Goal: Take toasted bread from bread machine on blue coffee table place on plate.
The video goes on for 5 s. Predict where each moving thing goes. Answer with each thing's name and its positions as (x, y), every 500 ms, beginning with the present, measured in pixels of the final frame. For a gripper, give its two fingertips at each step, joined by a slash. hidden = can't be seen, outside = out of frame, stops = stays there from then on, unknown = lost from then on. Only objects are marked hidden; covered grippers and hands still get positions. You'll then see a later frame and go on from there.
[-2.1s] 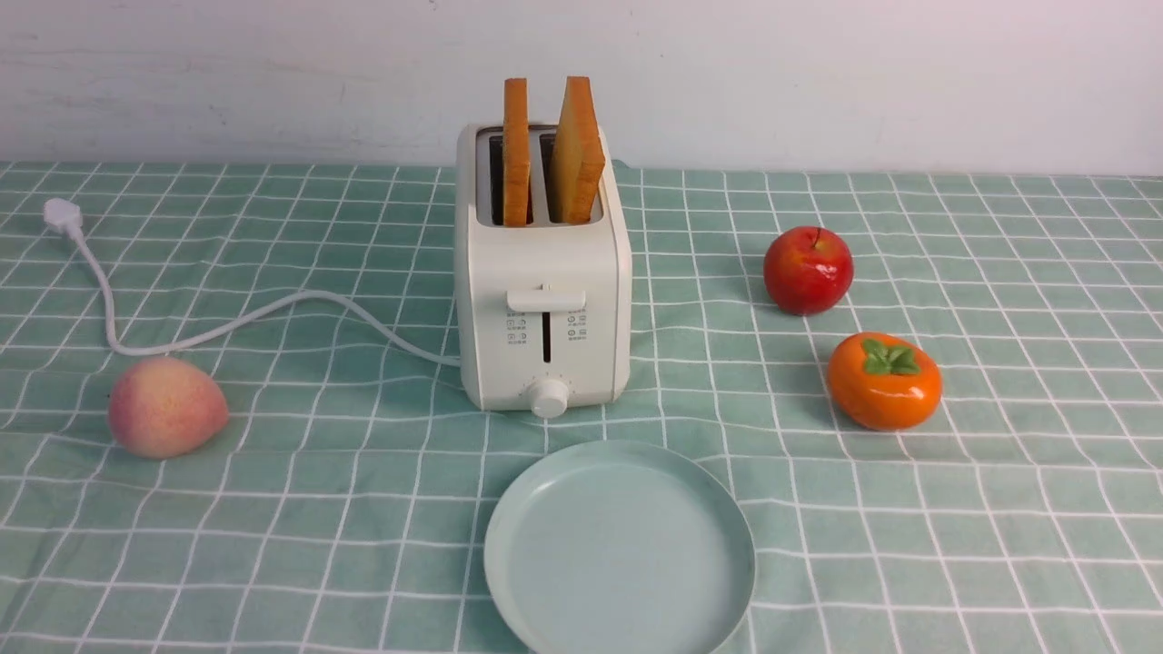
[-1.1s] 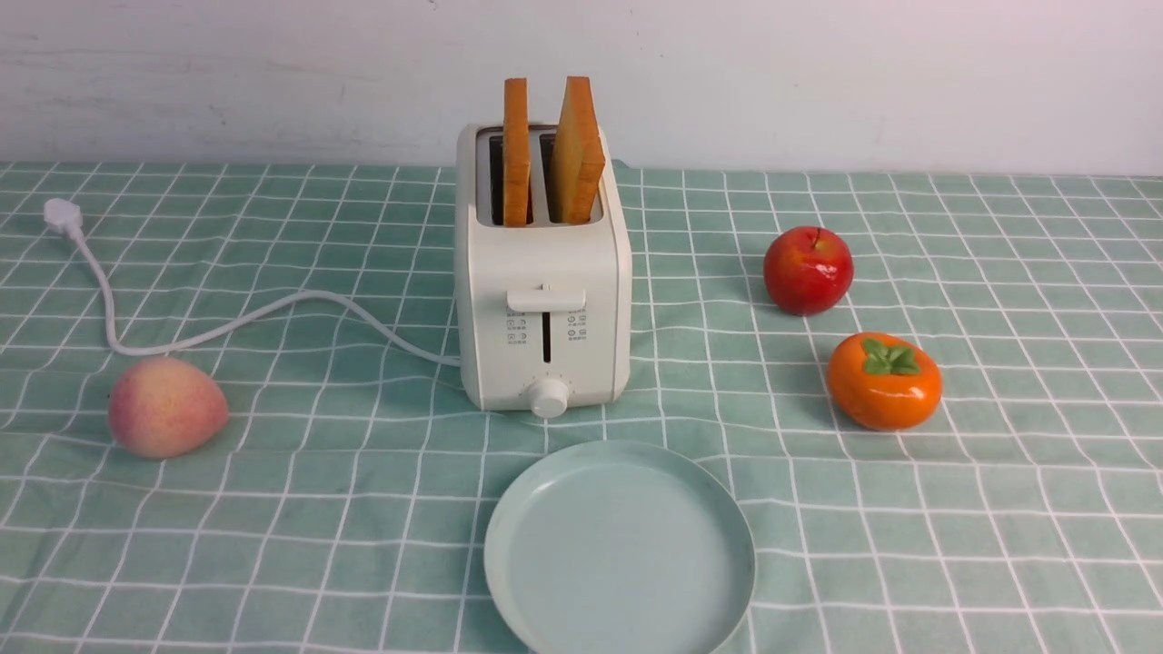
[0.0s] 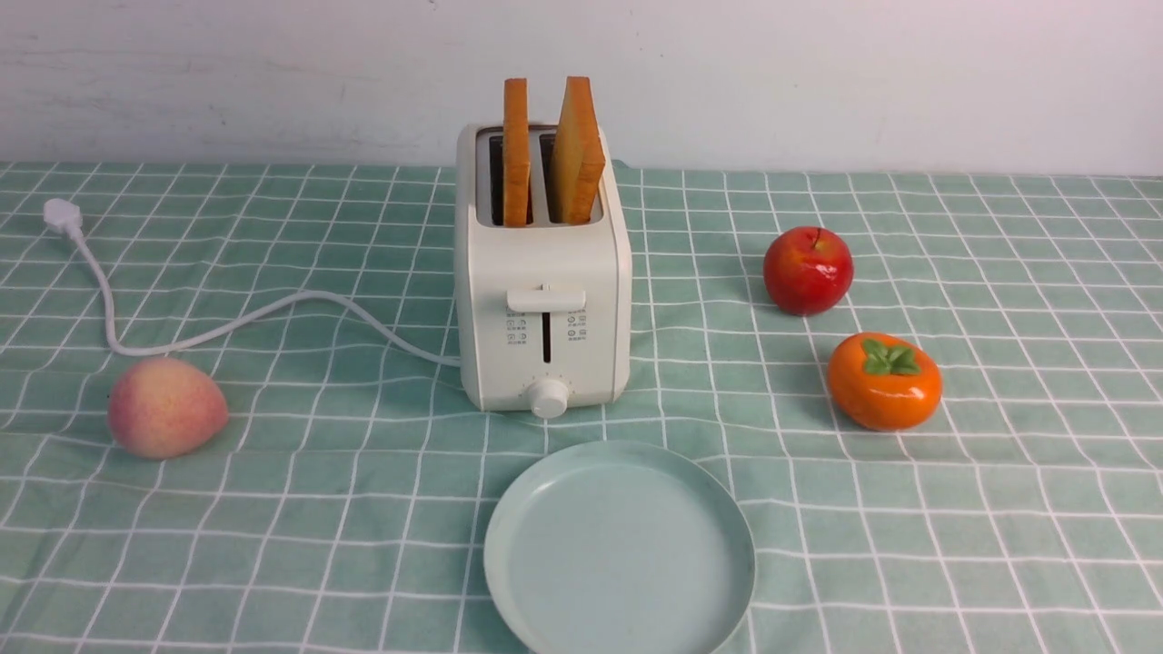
robot's left gripper: outside outside outside outside/(22, 626) outside outside outside outside/(41, 426) (93, 449)/(132, 420) (98, 468)/(137, 439) (101, 486)/(141, 457)
robot's right gripper: outside outside outside outside outside outside outside (1082, 305)/(1123, 319) (681, 105)/(715, 108) (573, 135)/(627, 137) (591, 137)/(593, 138)

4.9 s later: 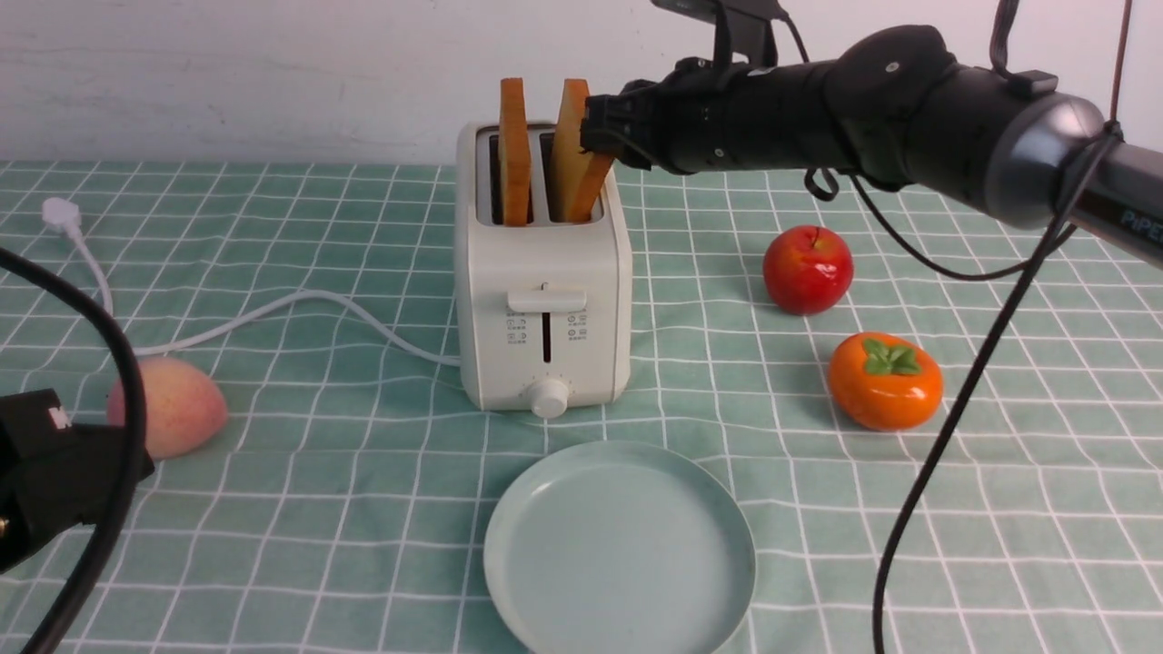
toasted bread slice: (580, 156) (573, 156) (576, 158) (574, 158) (571, 156) (735, 164) (728, 393) (652, 504) (622, 558) stops
robot's left gripper: (101, 486)/(142, 457) (99, 486)/(140, 458) (100, 494)/(141, 465) (101, 506)/(143, 478) (101, 510)/(143, 482) (101, 510)/(143, 482) (101, 510)/(143, 482) (102, 510)/(144, 482) (101, 441)/(143, 415) (339, 167)/(399, 146) (475, 135)/(539, 130)
robot's right gripper: (589, 135)/(603, 136) (591, 104)/(591, 104) (600, 28)/(600, 28) (550, 100)/(604, 96) (563, 159)/(594, 156) outside (718, 350)/(730, 355) (631, 480)/(656, 483) (711, 351)/(774, 350) (817, 433)/(890, 402) (845, 457)/(922, 426)

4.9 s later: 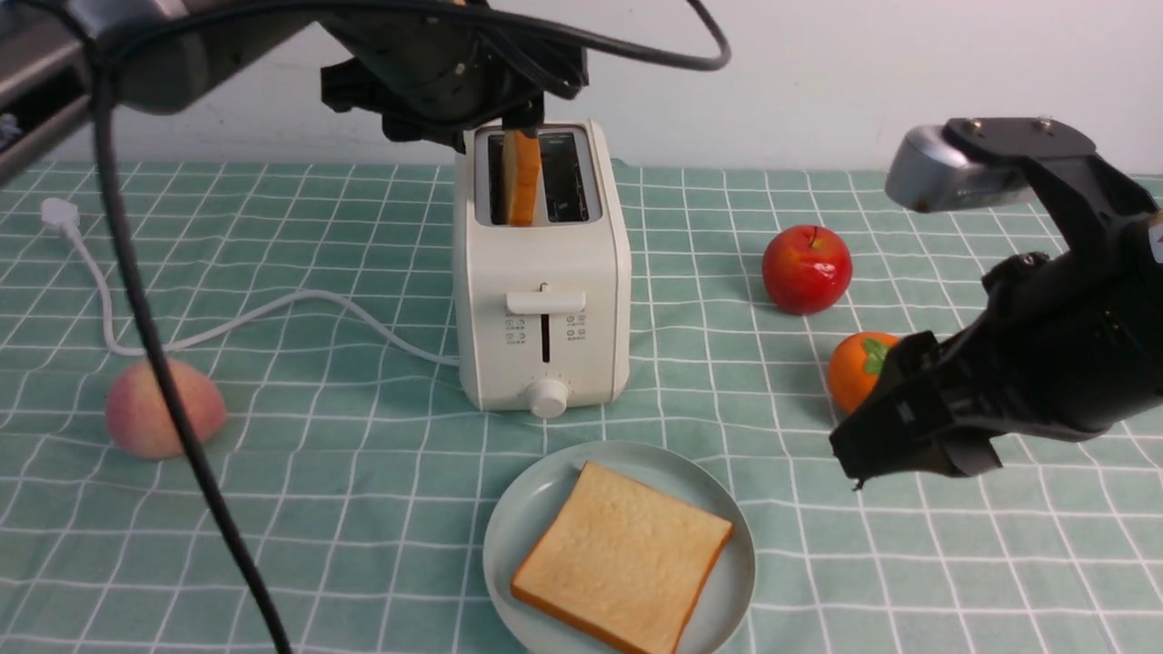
toasted bread slice: (521, 158) (473, 103) (424, 48) (323, 160) (627, 485) (612, 507) (586, 520) (576, 525) stops
robot's left gripper: (465, 129)/(532, 121) (503, 176)/(561, 174) (495, 145)/(510, 144) (291, 138)/(313, 139) (586, 483)/(601, 480) (582, 484)/(641, 475) (342, 450)/(424, 441) (386, 461)/(386, 461) outside outside outside
robot's right gripper: (843, 457)/(919, 426) (850, 462)/(927, 430) (851, 464)/(927, 431) (857, 460)/(933, 427) (850, 458)/(926, 426) (843, 459)/(920, 428) (854, 446)/(879, 436) (786, 363)/(786, 363) (925, 386)/(925, 386) (1098, 593)/(1100, 592) (1135, 595)/(1138, 594)

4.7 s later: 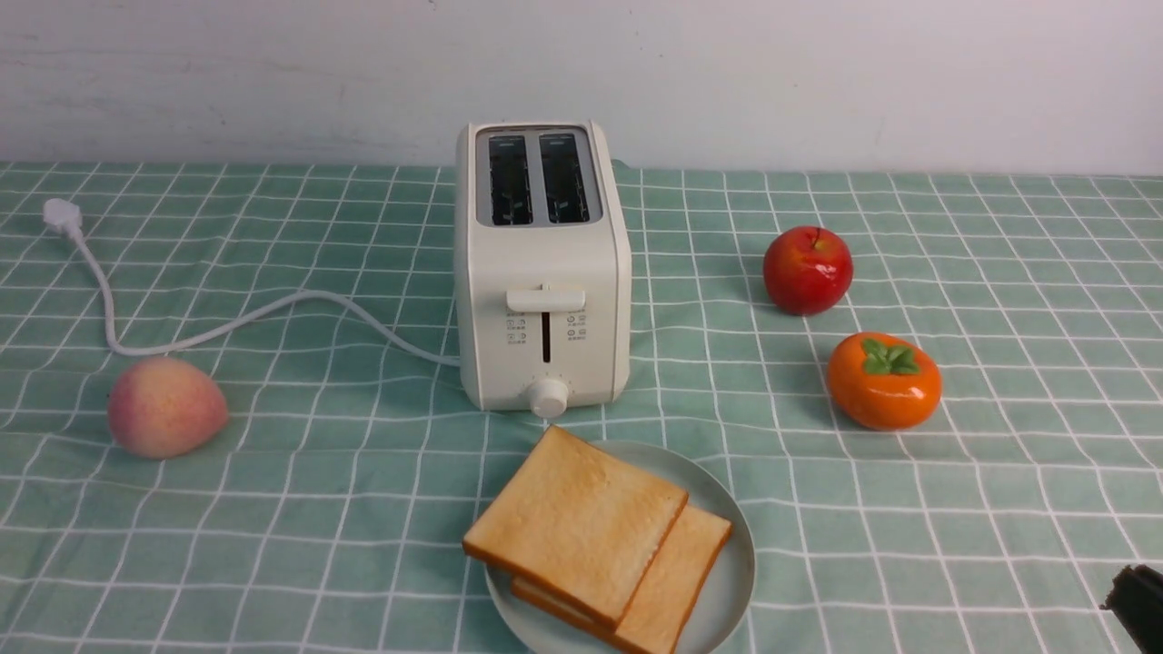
robot's left gripper: outside outside (77, 651)/(79, 652) outside outside outside outside stops
robot's right gripper: (1127, 599)/(1129, 598) (1135, 595)/(1139, 593) (1135, 595)/(1140, 593) (1133, 596)/(1141, 592) (1133, 596)/(1141, 592) (1132, 596)/(1143, 591) outside outside outside outside outside

